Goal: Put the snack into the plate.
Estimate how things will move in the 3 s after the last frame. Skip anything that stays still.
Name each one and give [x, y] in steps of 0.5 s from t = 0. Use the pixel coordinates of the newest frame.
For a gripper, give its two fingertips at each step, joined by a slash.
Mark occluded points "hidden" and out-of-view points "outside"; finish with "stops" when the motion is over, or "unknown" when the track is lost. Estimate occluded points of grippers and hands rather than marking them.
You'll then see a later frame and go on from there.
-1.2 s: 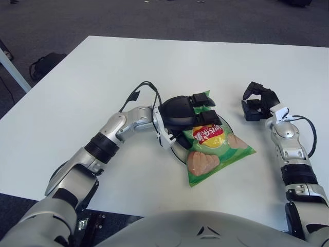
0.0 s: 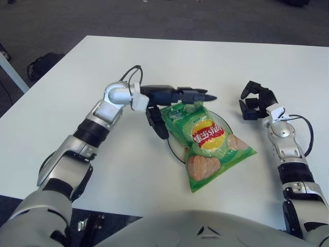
left gripper: [166, 138]/[216, 98] [154, 114]/[196, 66] [150, 97]/[175, 52] [151, 84]/[155, 48] [151, 79]/[148, 52] [151, 80]/[146, 66] [153, 89]/[147, 72]

